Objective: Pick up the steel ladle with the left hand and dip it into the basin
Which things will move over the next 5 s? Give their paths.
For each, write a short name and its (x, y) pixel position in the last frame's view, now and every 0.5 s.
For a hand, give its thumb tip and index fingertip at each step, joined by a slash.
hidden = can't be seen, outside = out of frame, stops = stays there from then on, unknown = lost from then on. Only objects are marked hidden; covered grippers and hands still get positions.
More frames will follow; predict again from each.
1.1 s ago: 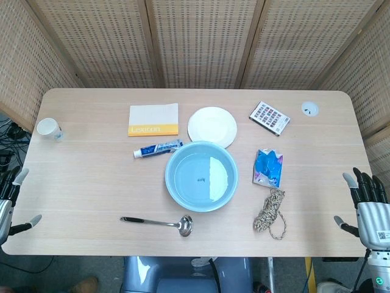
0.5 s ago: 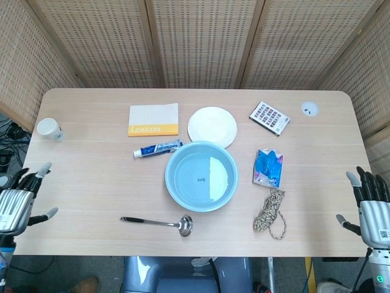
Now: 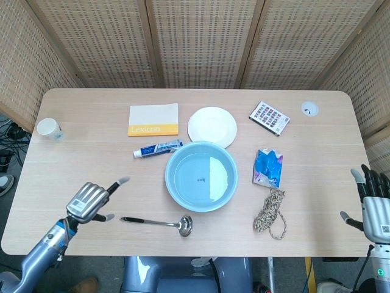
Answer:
steel ladle with black handle: (163, 223) (163, 223) (163, 223) (163, 223) (163, 224) (162, 224) (157, 223) (151, 217) (155, 194) (175, 171) (190, 167)
left five-fingered robot hand: (113, 215)/(129, 178) (140, 226)/(147, 215) (142, 227)/(148, 218) (142, 225)/(146, 218) (142, 224)/(146, 219) (141, 222)/(144, 218) (136, 217)/(138, 214) (128, 208)/(131, 204) (130, 184)/(133, 179) (153, 161)/(156, 156) (175, 158)/(179, 153)

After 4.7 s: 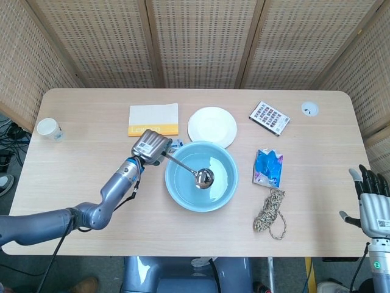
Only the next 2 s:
steel ladle with black handle: (185, 167) (194, 168) (202, 175) (200, 173) (193, 165)
left five-fingered robot hand: (165, 157)/(169, 152) (182, 158)/(185, 154) (192, 165)/(196, 162) (190, 163)/(194, 160) (182, 156)/(185, 152)

